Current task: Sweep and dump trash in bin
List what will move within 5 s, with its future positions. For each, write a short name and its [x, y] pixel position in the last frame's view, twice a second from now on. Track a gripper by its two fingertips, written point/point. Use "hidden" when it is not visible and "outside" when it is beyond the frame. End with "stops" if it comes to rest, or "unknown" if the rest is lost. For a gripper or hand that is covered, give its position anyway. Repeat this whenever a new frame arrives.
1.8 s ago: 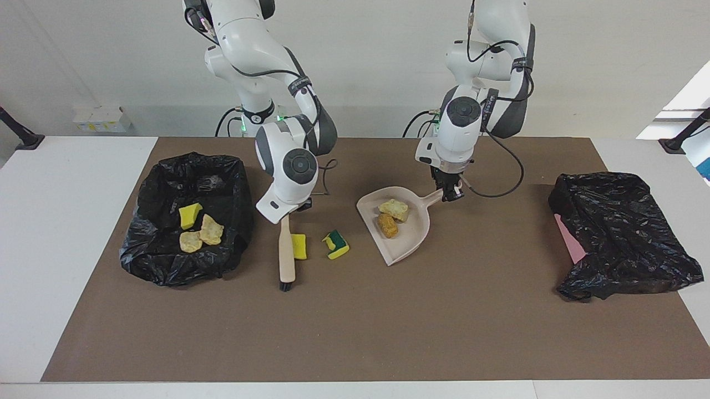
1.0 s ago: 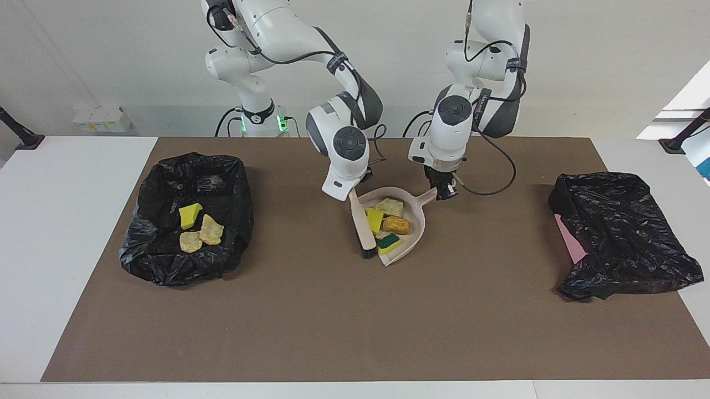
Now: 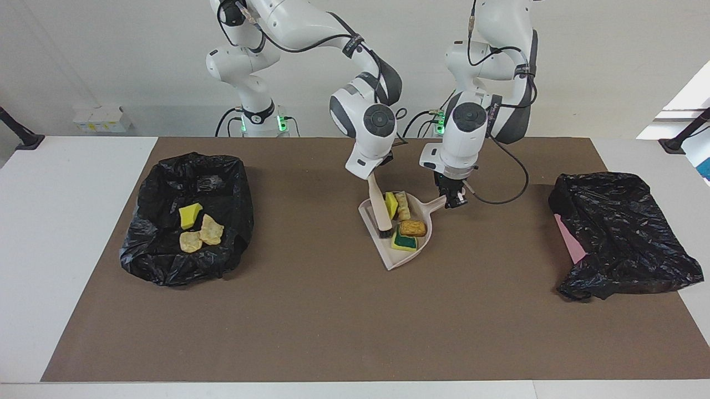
beige hand brush: [379, 205] [371, 196] [366, 189] [370, 175] [376, 156] stops
beige dustpan: [397, 228] [411, 234] [424, 239] [456, 236] [526, 217] [599, 204] [650, 210] [658, 213] [674, 204] [660, 210] [636, 219]
yellow sponge: [390, 204] [393, 213] [399, 220] [430, 216] [499, 195] [566, 184] [604, 194] [601, 201] [608, 246] [609, 253] [609, 253]
green and yellow sponge: [404, 241] [417, 248] [429, 255] [457, 254] [525, 236] [599, 221] [645, 226] [644, 229] [617, 210] [606, 210] [600, 213]
pale bread chunk: [403, 206] [410, 214] [420, 221] [452, 218] [521, 199] [589, 186] [631, 193] [629, 198] [633, 212] hidden hidden
brown bread roll: [412, 227] [425, 234] [438, 241] [469, 241] [539, 224] [612, 208] [658, 210] [655, 214] [621, 230] stops
robot's left gripper: [458, 208]/[464, 216] [469, 214]/[474, 223] [504, 226]/[509, 235] [549, 215]/[553, 226] [607, 202]/[612, 212] [663, 181]/[671, 190] outside outside outside outside [700, 183]/[709, 193]
robot's right gripper: [361, 160]/[369, 159] [354, 155]/[362, 154] [363, 142]/[370, 142] [371, 127]/[378, 126] [370, 129]/[376, 129] [369, 130]/[376, 130] [370, 131]/[381, 131] [367, 136]/[388, 136] [328, 141]/[358, 144] [244, 139]/[280, 144] [212, 135]/[249, 142]

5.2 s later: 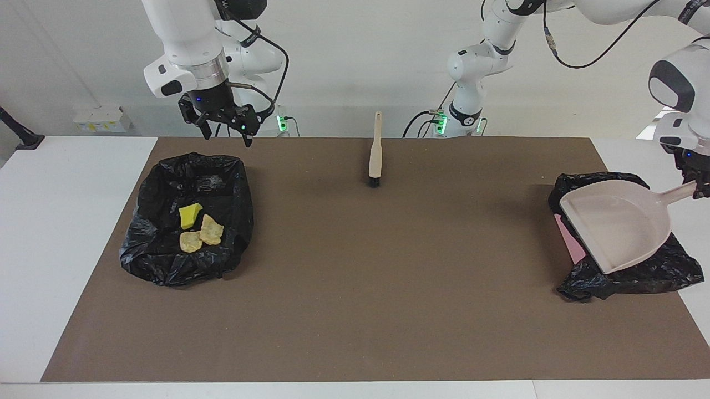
beige dustpan: [619, 223] [557, 229] [471, 248] [427, 251] [396, 244] [381, 240] stops
robot's left gripper: [659, 189]/[668, 198] [563, 193]/[573, 200] [491, 199]/[501, 205] [435, 201]/[445, 204] [391, 195]/[401, 196] [370, 195]/[385, 195] [389, 207]/[418, 204] [436, 223]/[466, 221] [491, 219]/[524, 221] [529, 191]/[565, 192] [543, 165]/[580, 165]
robot's right gripper: [211, 139]/[248, 146] [206, 139]/[244, 146] [198, 140]/[236, 146] [190, 141]/[229, 146] [186, 142]/[226, 144] [190, 141]/[230, 143] [190, 136]/[230, 139] [190, 136]/[229, 139] stops

